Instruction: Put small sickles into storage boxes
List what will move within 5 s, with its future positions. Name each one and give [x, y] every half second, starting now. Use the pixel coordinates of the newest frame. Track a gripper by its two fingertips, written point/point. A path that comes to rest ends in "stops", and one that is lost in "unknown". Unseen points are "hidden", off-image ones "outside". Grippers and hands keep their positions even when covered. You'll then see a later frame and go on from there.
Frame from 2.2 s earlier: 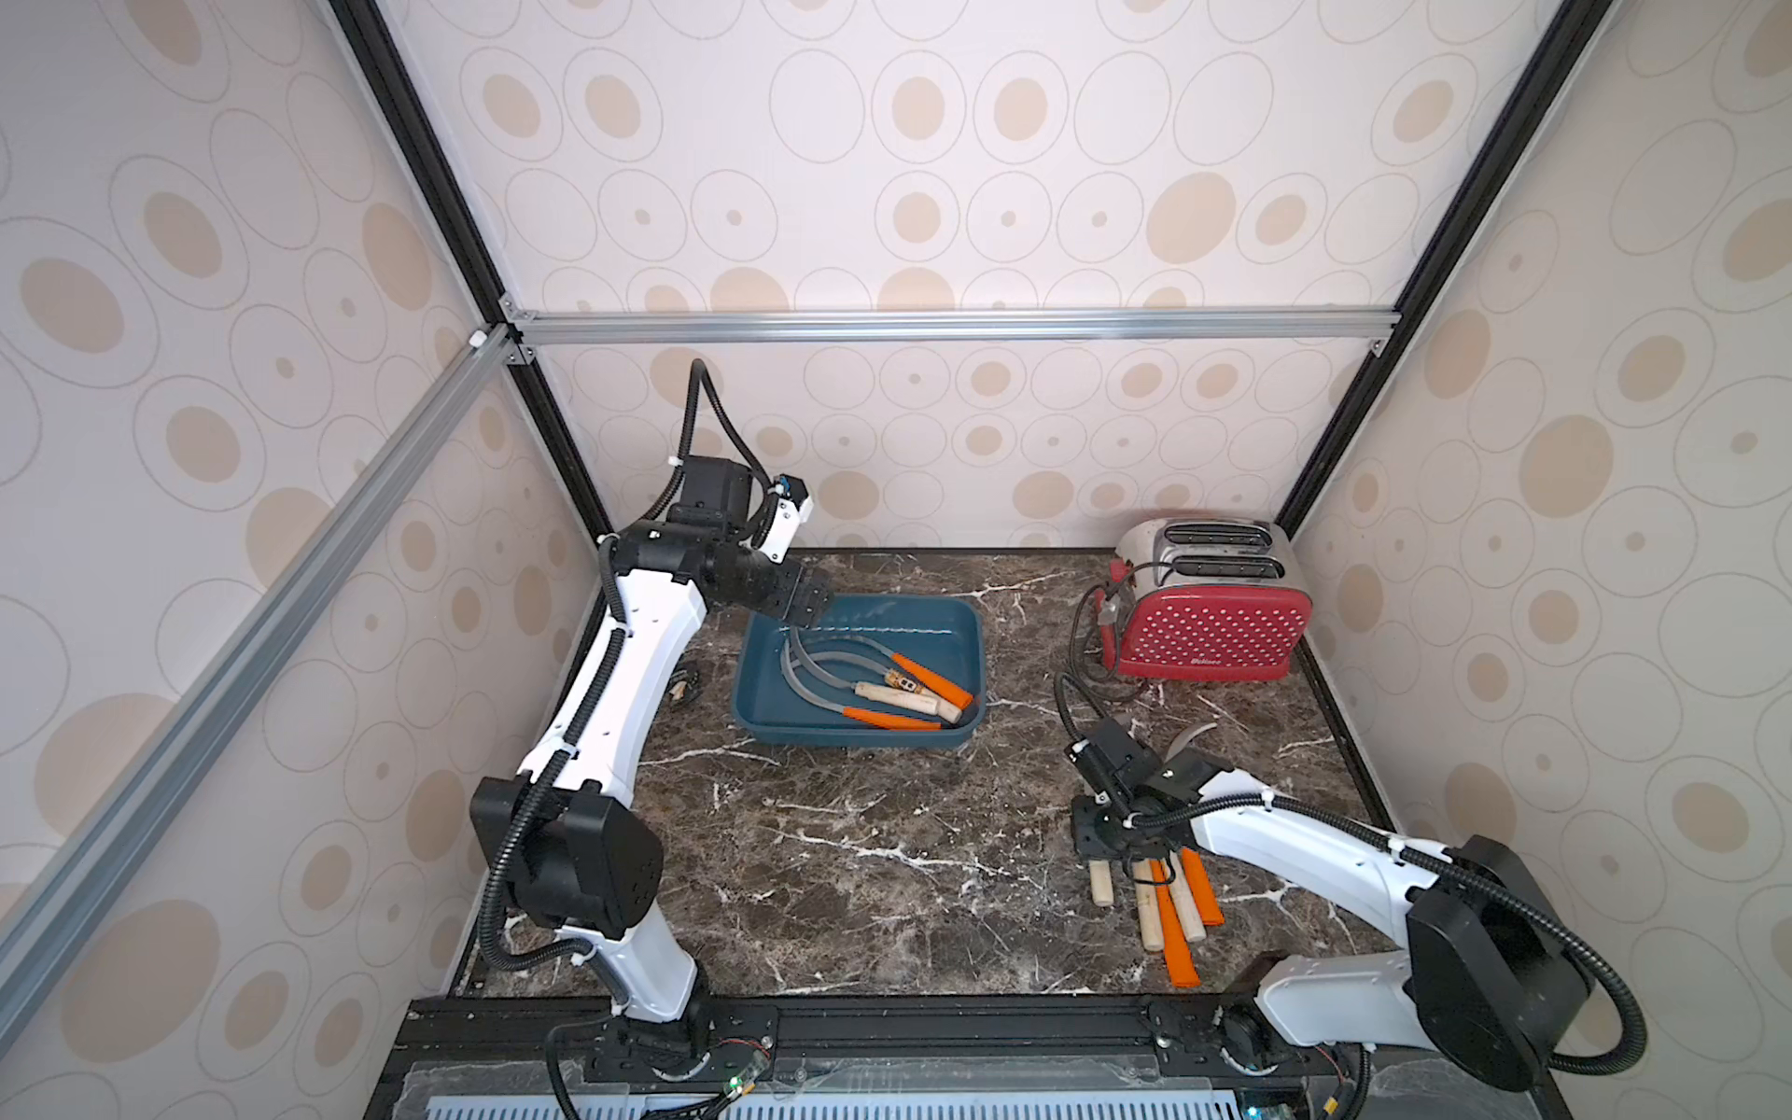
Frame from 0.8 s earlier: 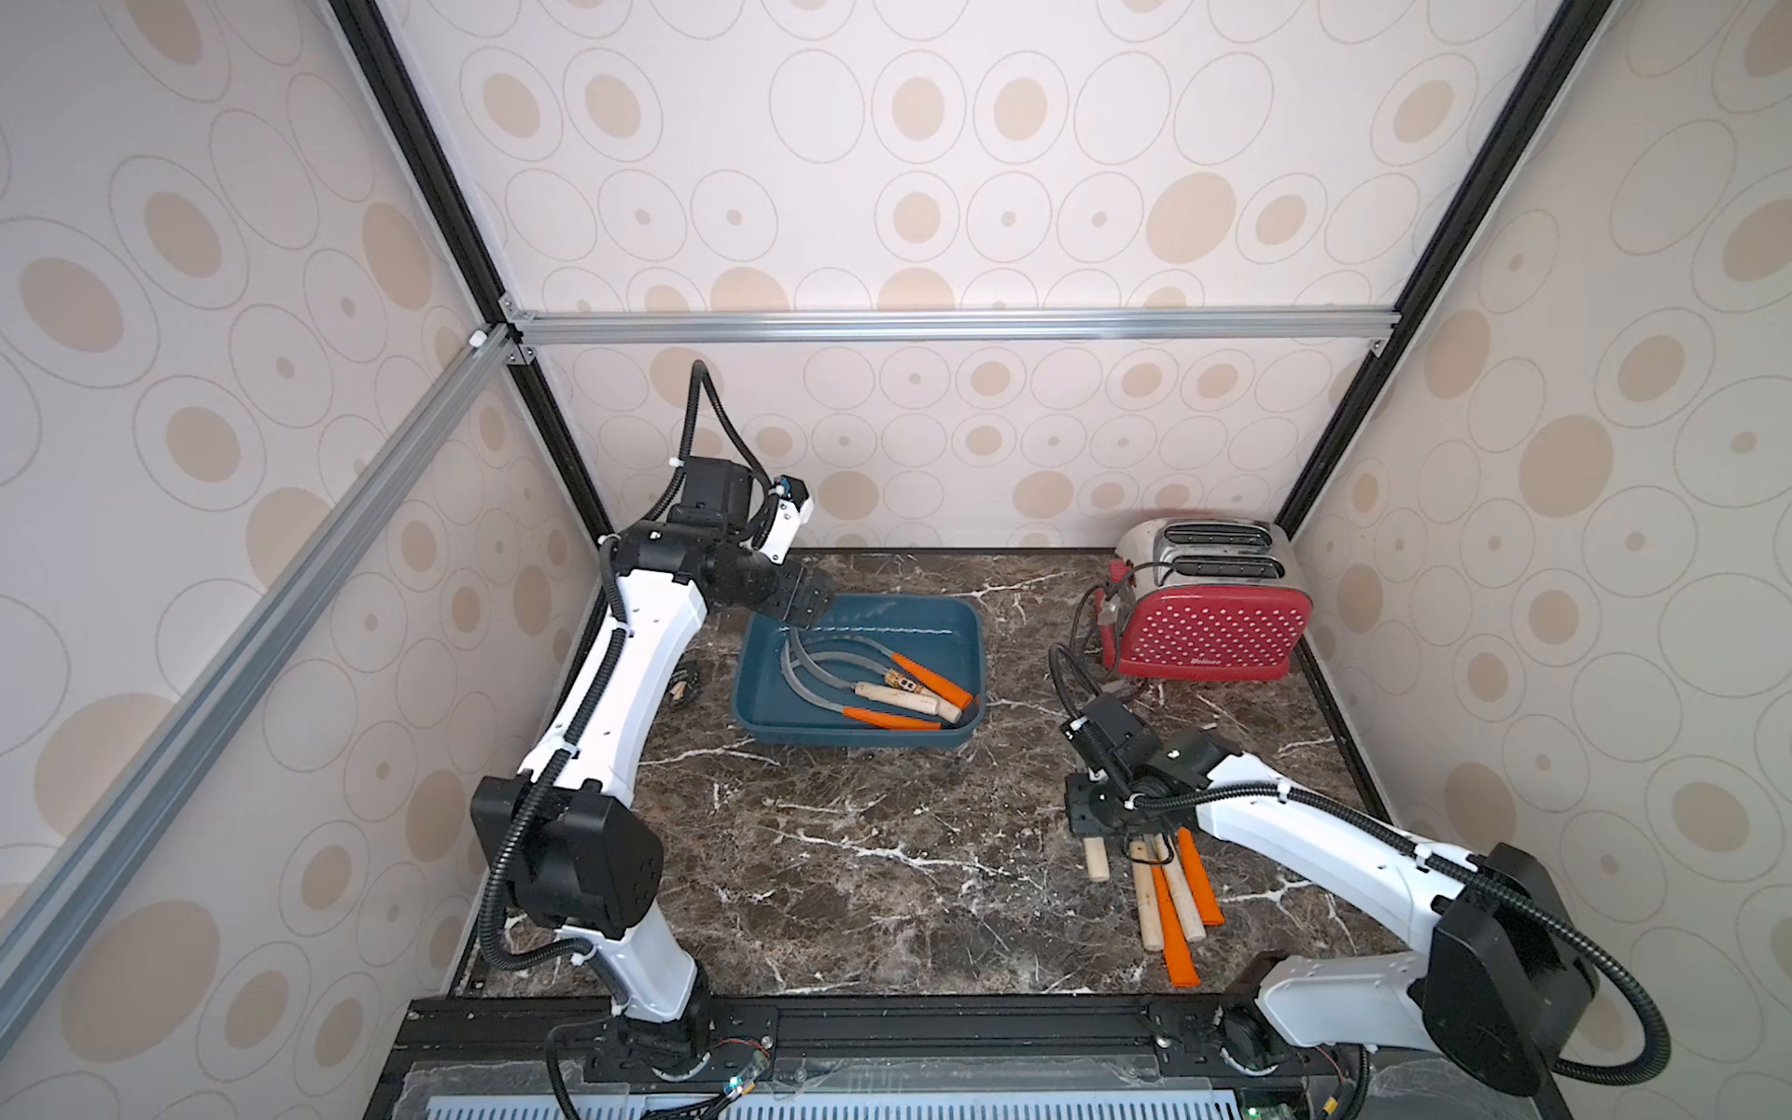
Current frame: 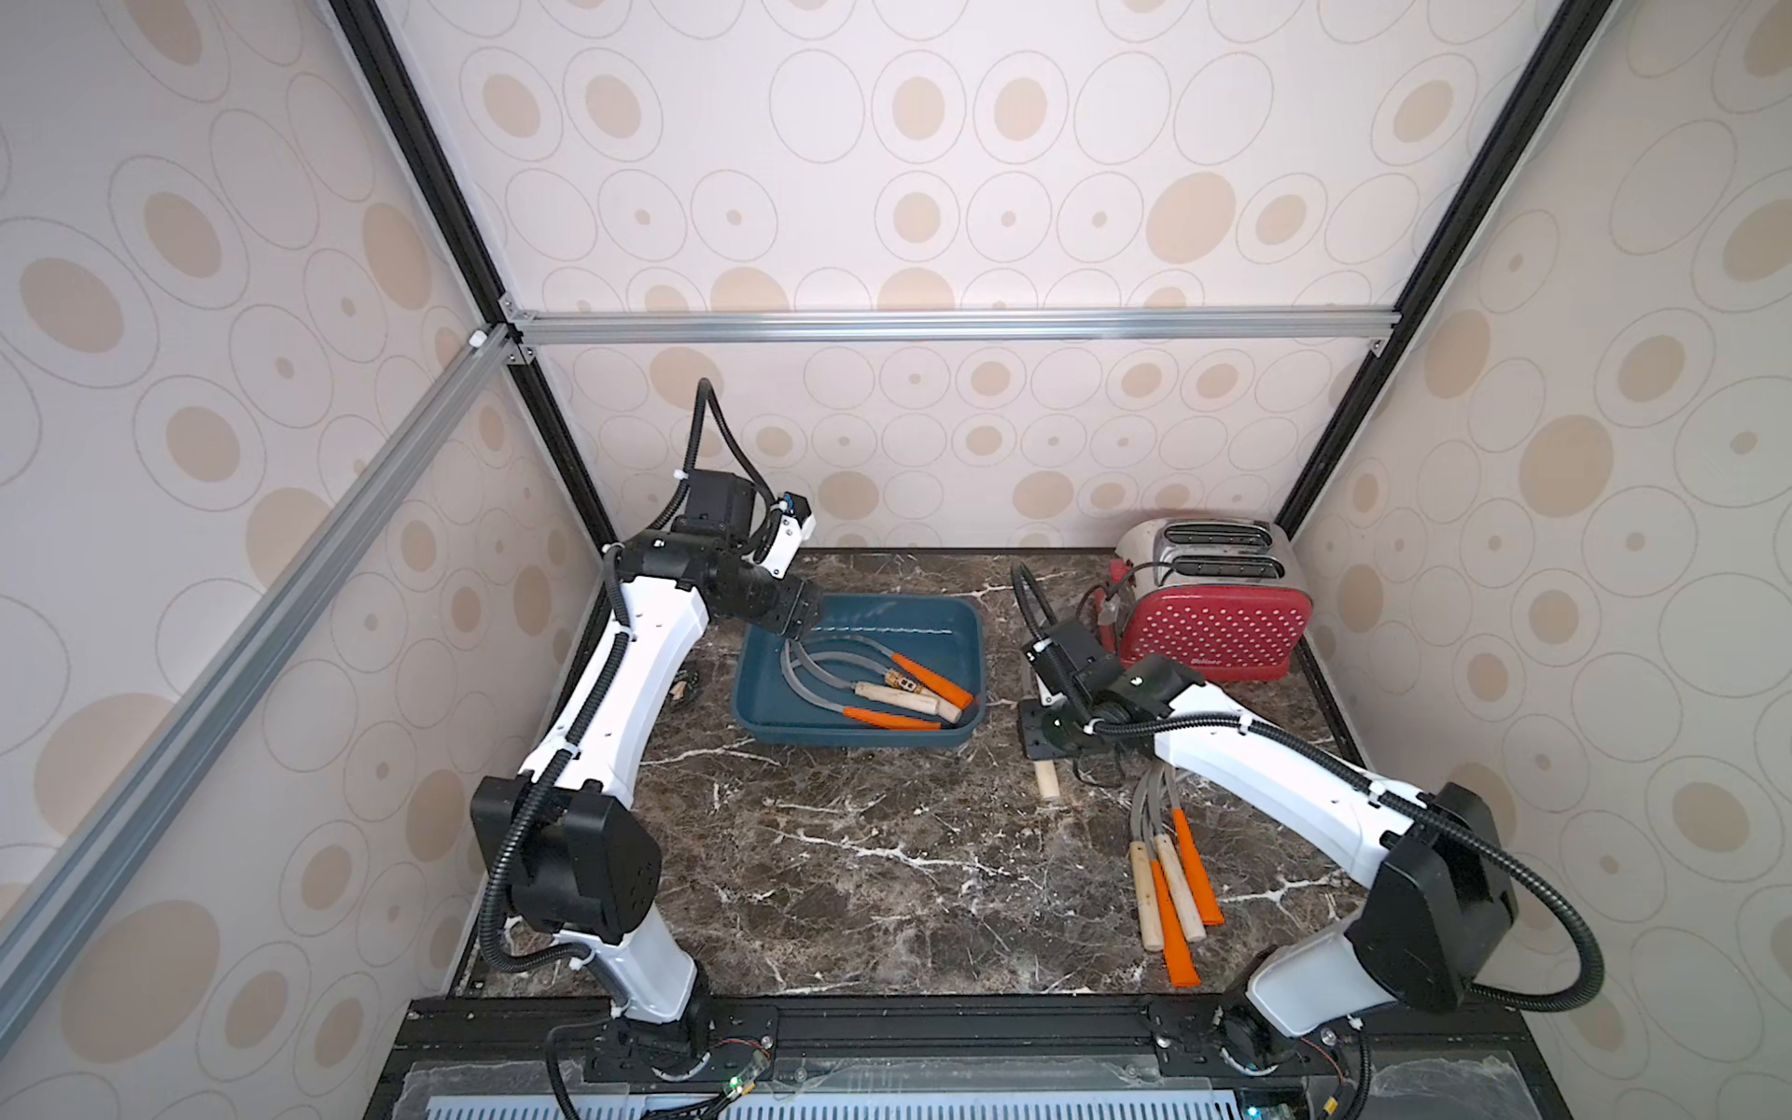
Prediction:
wooden-handled sickle: [1042, 734] [987, 669] [940, 631] [905, 632] [875, 650] [864, 661] [862, 664] [860, 673] stops
robot's left gripper: [772, 595]/[820, 614] [750, 595]/[817, 622] [729, 578]/[800, 606] [721, 553]/[796, 580] stops
robot's right gripper: [1026, 734]/[1041, 734] [967, 677]/[981, 674] [935, 652]/[948, 646] [899, 652]/[910, 645] [875, 673]/[884, 661] [870, 673]/[878, 661] [875, 687]/[881, 674] [875, 699]/[882, 687] stops

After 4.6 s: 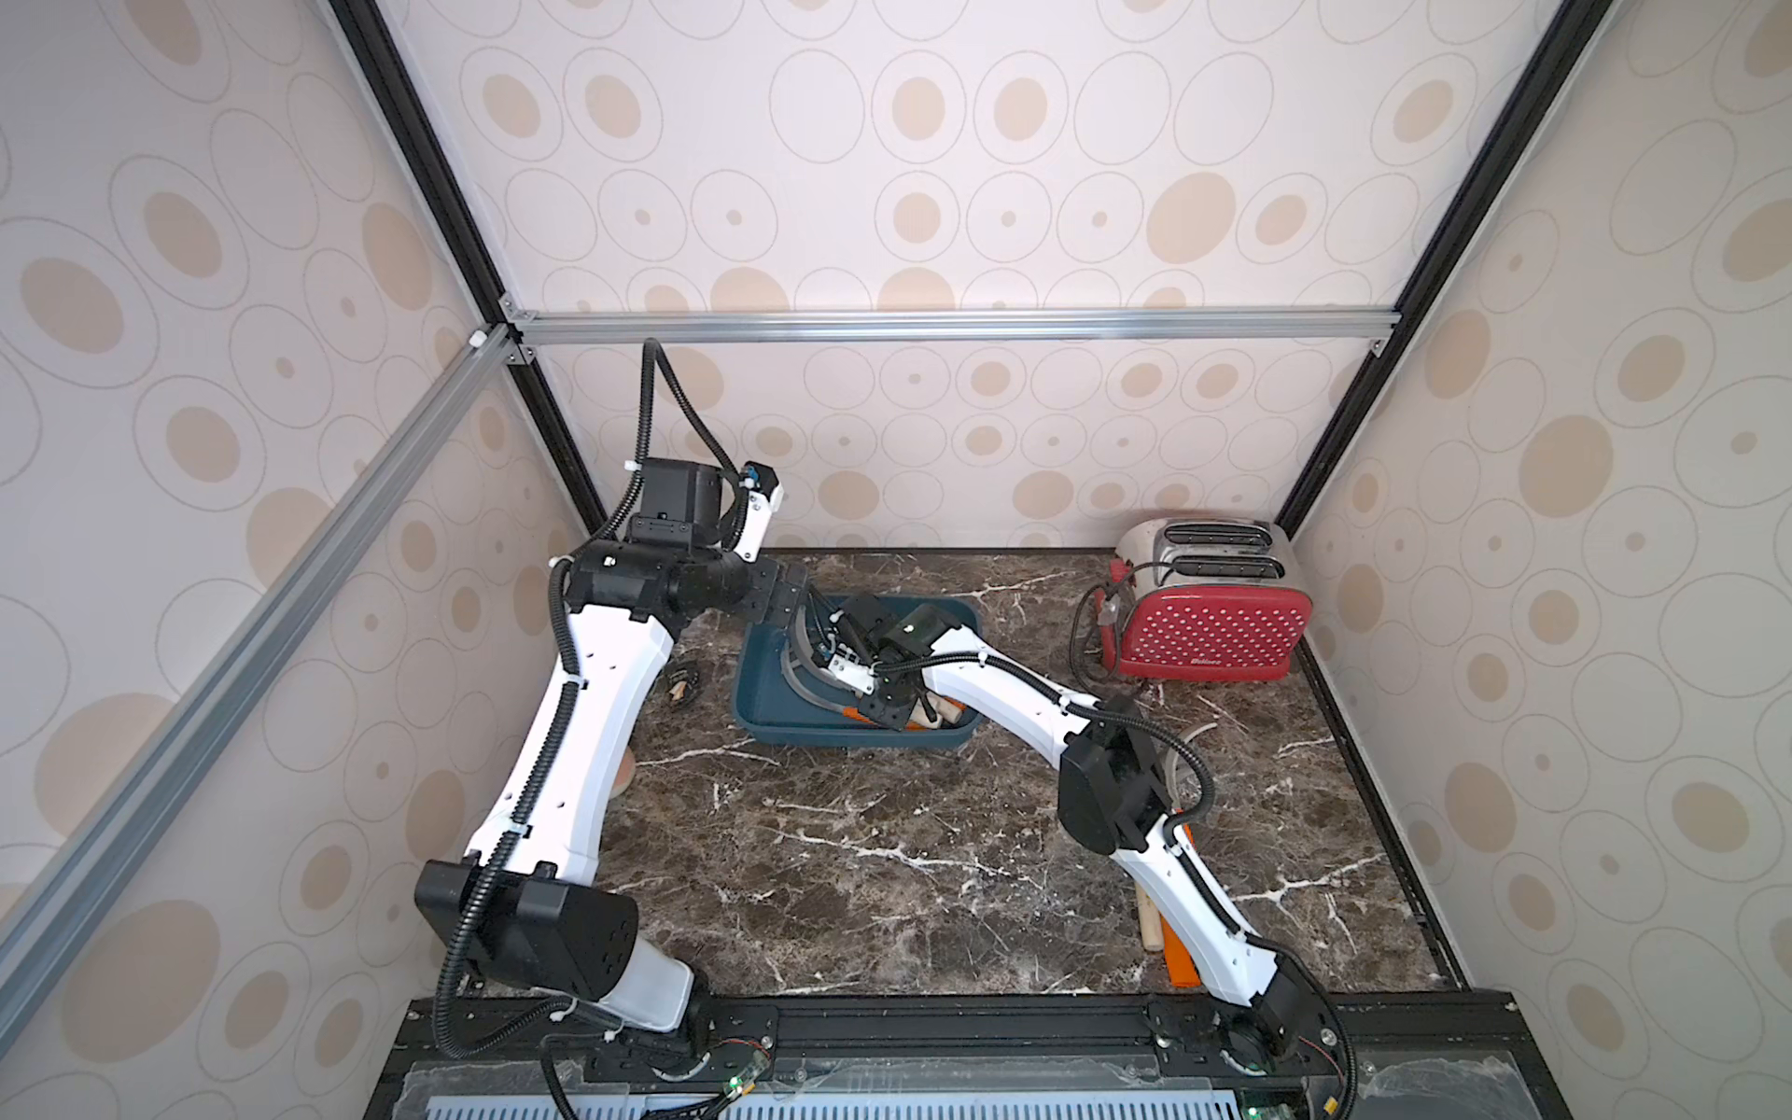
robot's right gripper: [879, 705]/[886, 693] [879, 709]/[886, 695] [879, 710]/[890, 690] [886, 693]/[901, 672] [903, 670]/[923, 656] [946, 646]/[967, 640] [1006, 713]/[1030, 708] [1058, 720]/[1092, 716] [1093, 756]/[1135, 758] [1115, 837]/[1155, 846] [1116, 852]/[1153, 861]

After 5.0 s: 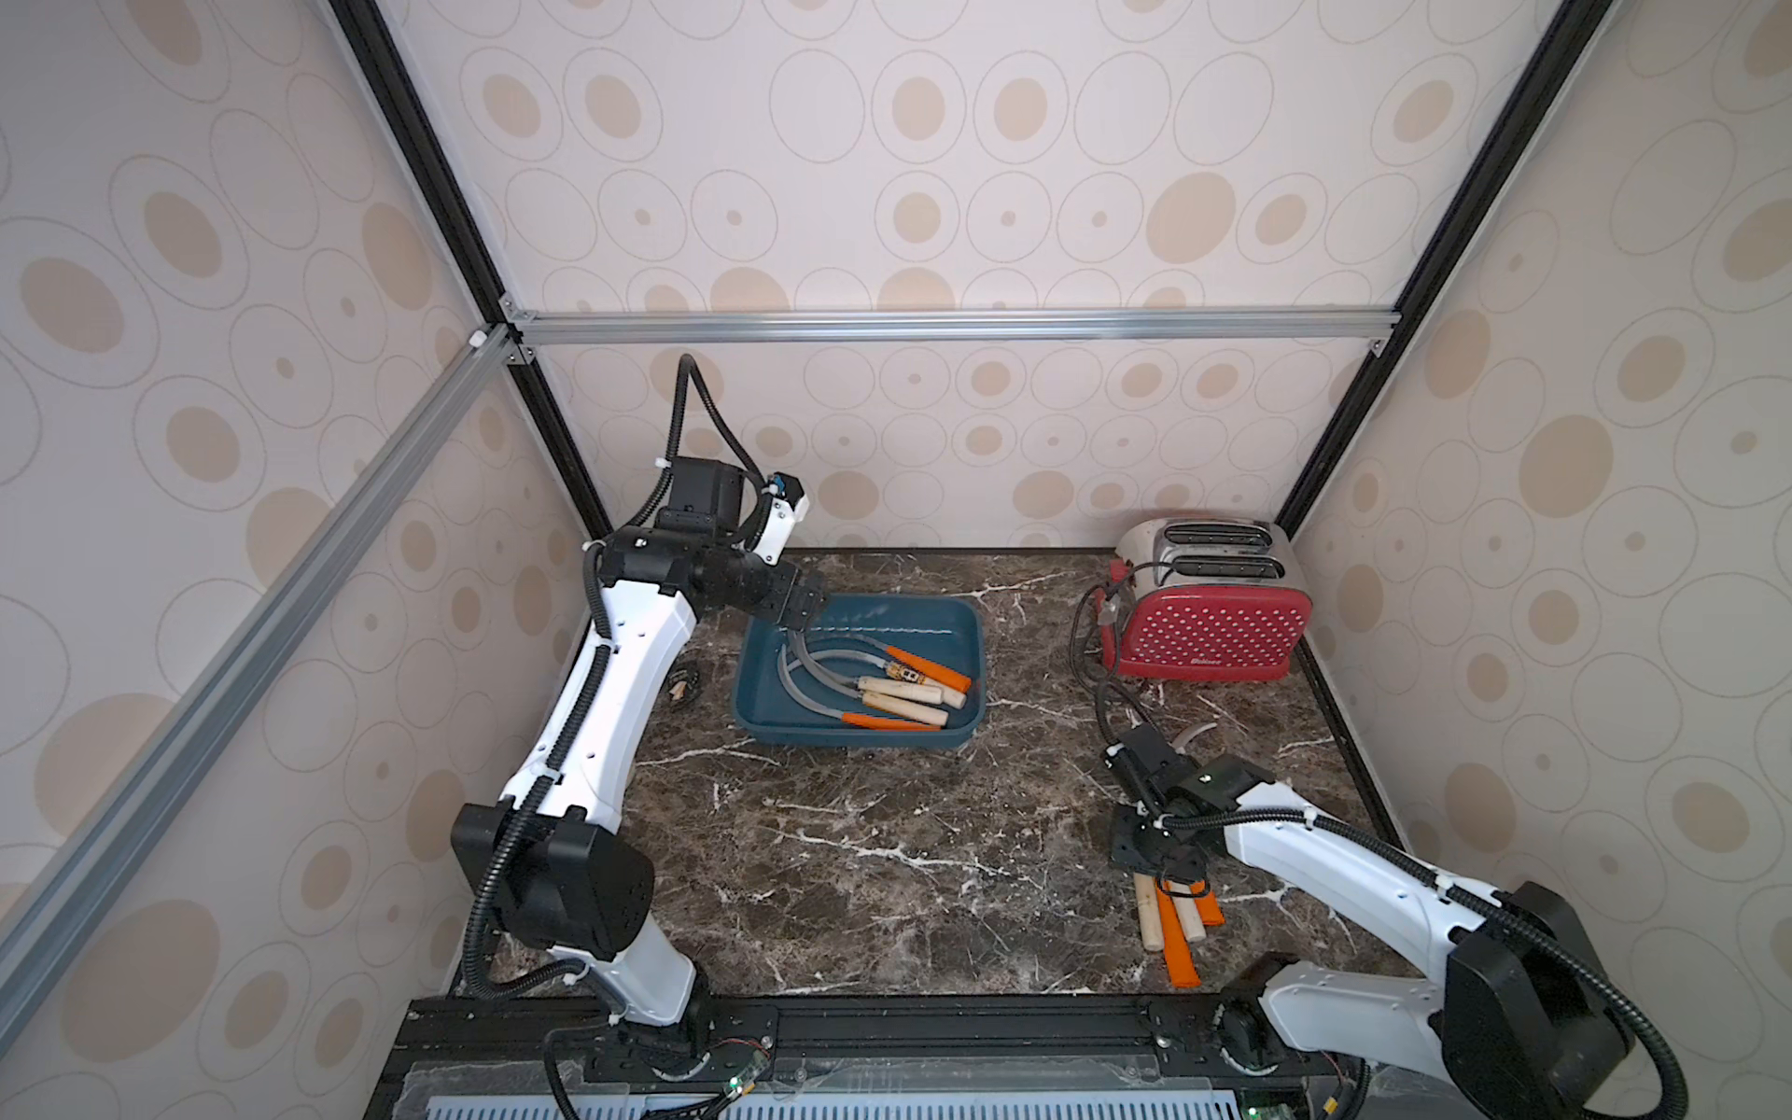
wooden-handled sickle: [1145, 865] [1145, 865] [1144, 865] [1139, 863] [1123, 854] [1108, 846] [1101, 841] [1100, 840] [1098, 840] [1090, 848] [1083, 836]
robot's right gripper: [1116, 852]/[1153, 861] [1118, 853]/[1154, 863] [1115, 855]/[1150, 863] [1115, 858]/[1144, 865] [1102, 851]/[1127, 855] [1089, 840]/[1109, 841] [1074, 829]/[1099, 830] [1079, 838]/[1102, 839] [1081, 838]/[1096, 839] [1075, 843]/[1089, 843] [1066, 845]/[1080, 844]

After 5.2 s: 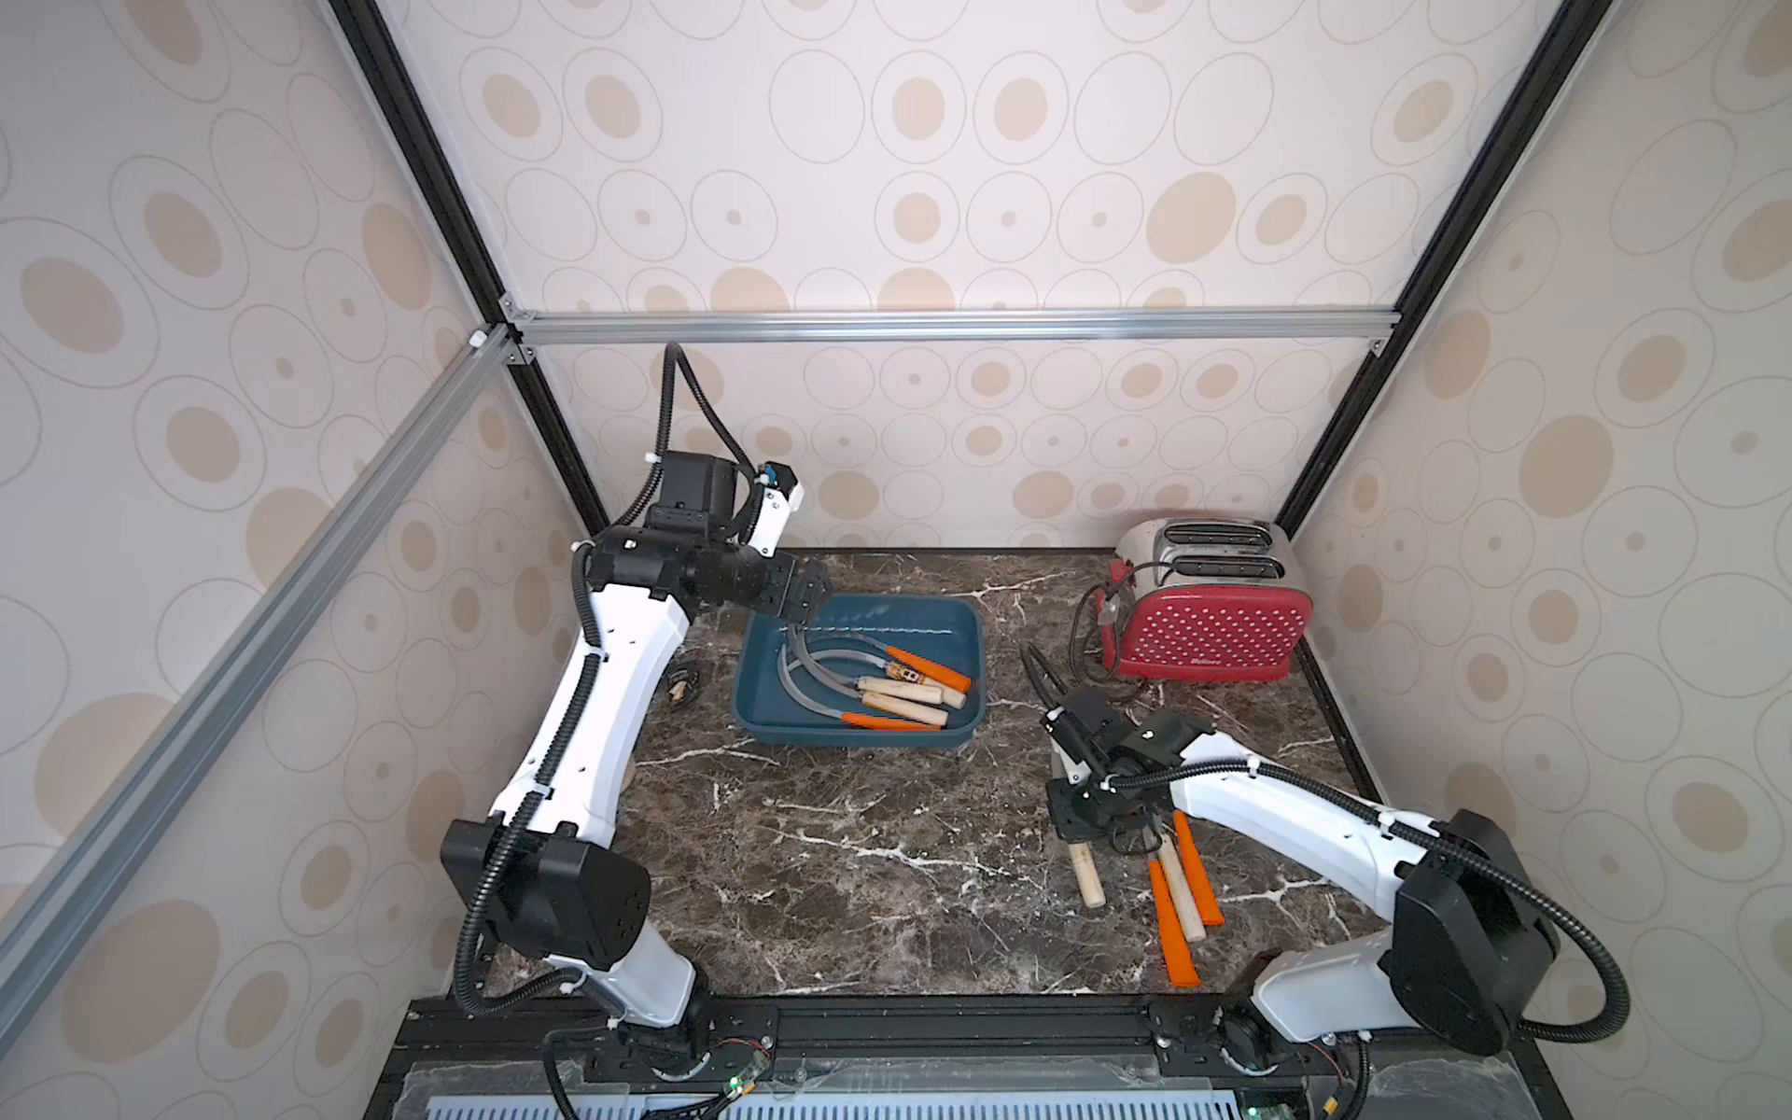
wooden-handled sickle: [1081, 826] [1033, 736] [956, 676] [911, 653] [885, 656] [867, 668] [862, 673] stops
robot's left gripper: [760, 566]/[828, 590] [747, 558]/[819, 580] [737, 552]/[812, 573] [733, 543]/[809, 567] [734, 542]/[809, 567] [733, 541]/[808, 567] [734, 530]/[809, 556] [737, 529]/[812, 554] [738, 529]/[813, 554] [737, 530]/[812, 556] [747, 553]/[819, 578]
robot's right gripper: [1059, 826]/[1074, 825] [1012, 741]/[1026, 738] [937, 680]/[949, 674] [903, 671]/[913, 664] [886, 680]/[894, 671] [868, 689]/[875, 678] [874, 692]/[880, 680] [874, 699]/[881, 685] [874, 700]/[883, 681] [878, 680]/[895, 661] [1018, 720]/[1040, 711]

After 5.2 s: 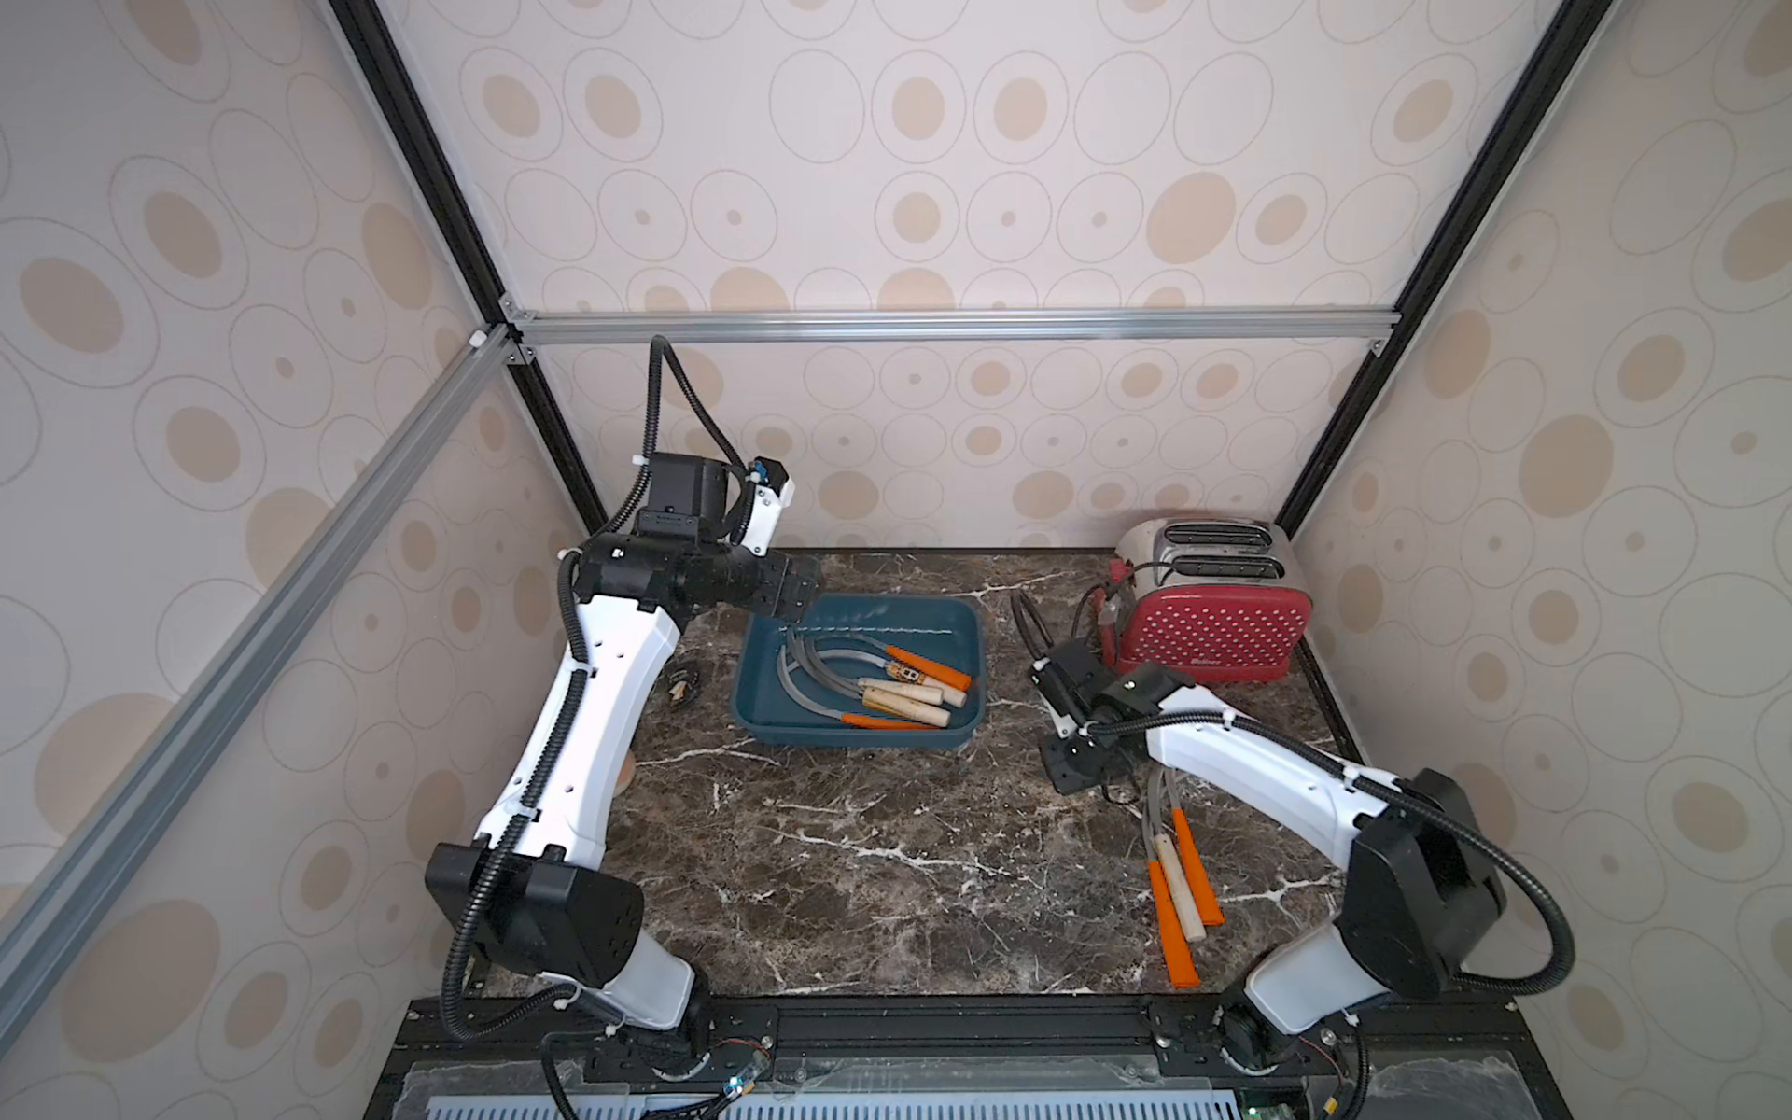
orange-handled sickle: [1168, 890] [1168, 890] [1168, 890] [1168, 890] [1164, 889] [1155, 885] [1143, 881] [1131, 876] stops
robot's right gripper: [1057, 771]/[1081, 764] [1122, 821]/[1152, 824] [1150, 839]/[1179, 846] [1150, 845]/[1178, 852] [1150, 848]/[1176, 855] [1149, 850]/[1170, 854] [1143, 844]/[1160, 847] [1137, 837]/[1152, 839] stops

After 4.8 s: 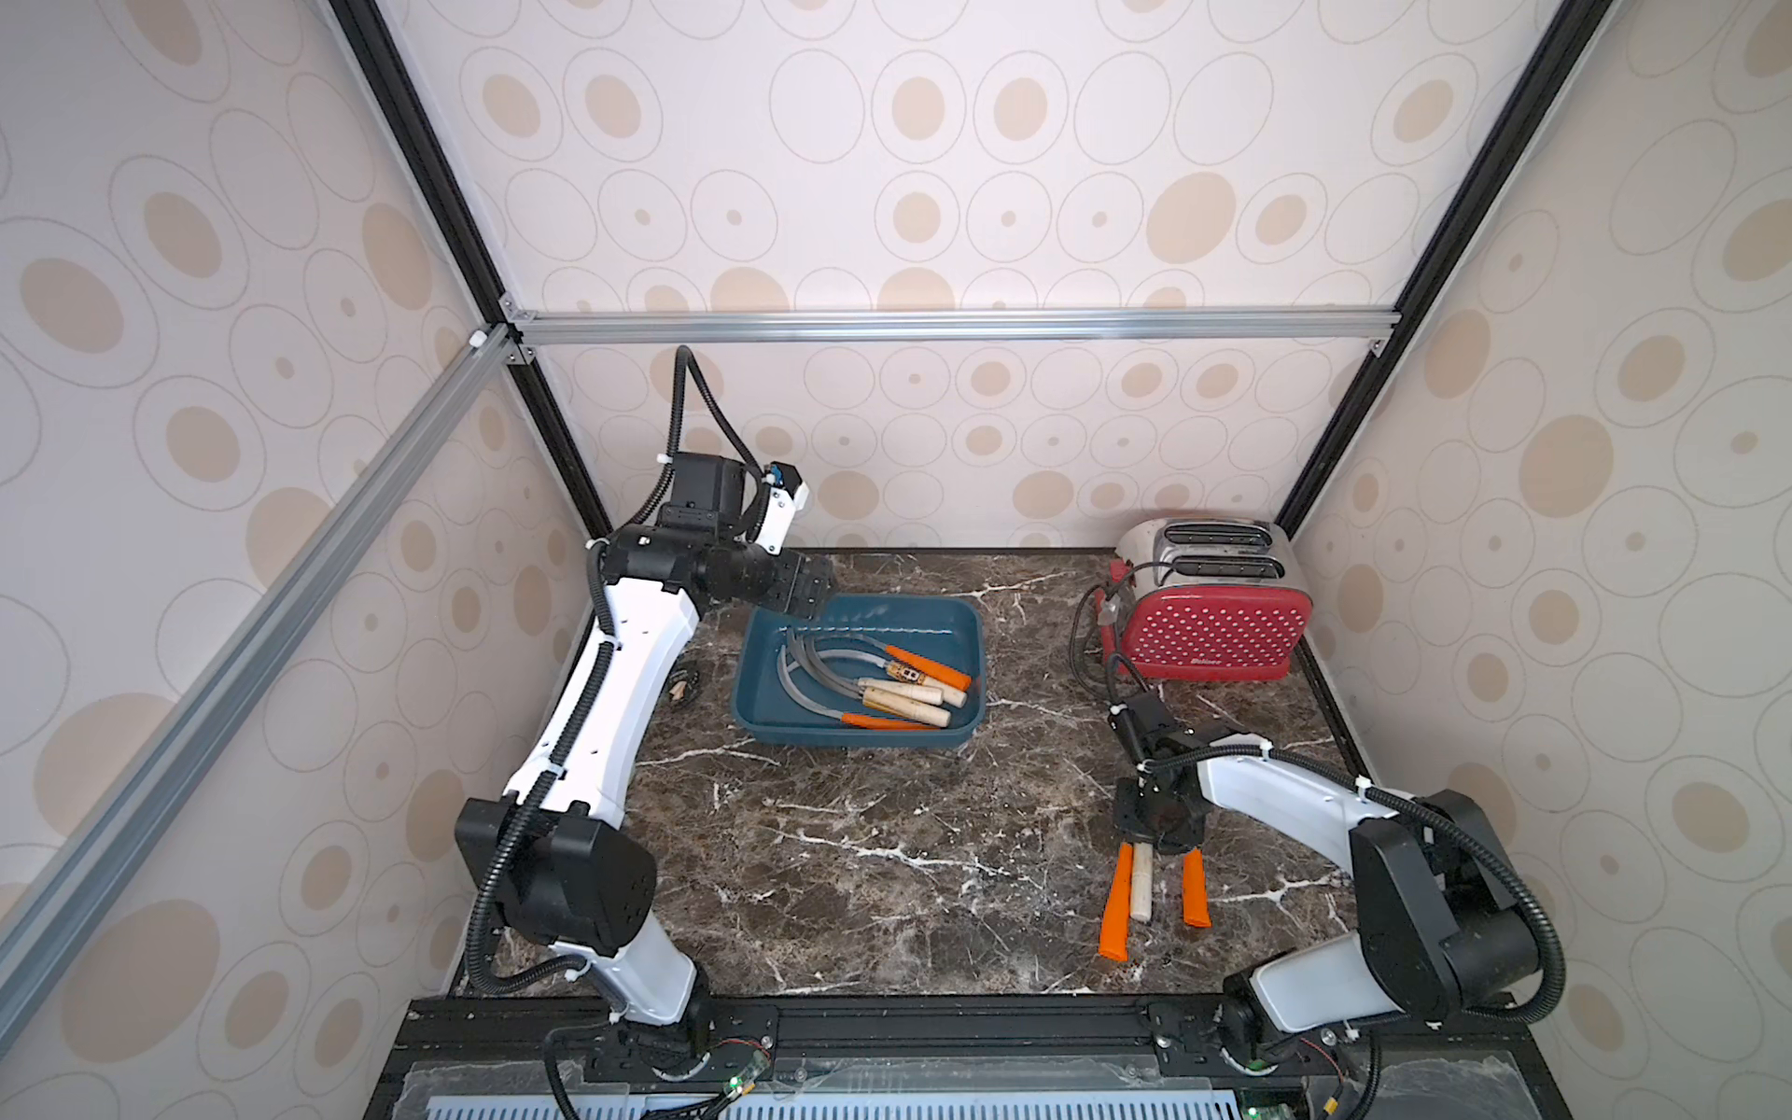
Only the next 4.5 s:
pale wooden-handled sickle: [1145, 837] [1143, 830] [1134, 821] [1113, 808] [1065, 781] [1002, 731] [927, 657] [895, 645] [873, 661] [862, 669]
robot's left gripper: [766, 564]/[833, 586] [765, 562]/[833, 585] [764, 560]/[832, 583] [764, 560]/[832, 583] [763, 560]/[832, 583] [738, 541]/[812, 565] [712, 531]/[792, 553] stops
robot's right gripper: [1135, 833]/[1149, 836] [1130, 821]/[1144, 823] [1120, 818]/[1134, 821] [1095, 812]/[1108, 814] [1050, 800]/[1062, 800] [972, 718]/[984, 716] [910, 661]/[920, 657] [881, 656]/[890, 649] [865, 676]/[872, 667] [862, 682]/[867, 670]

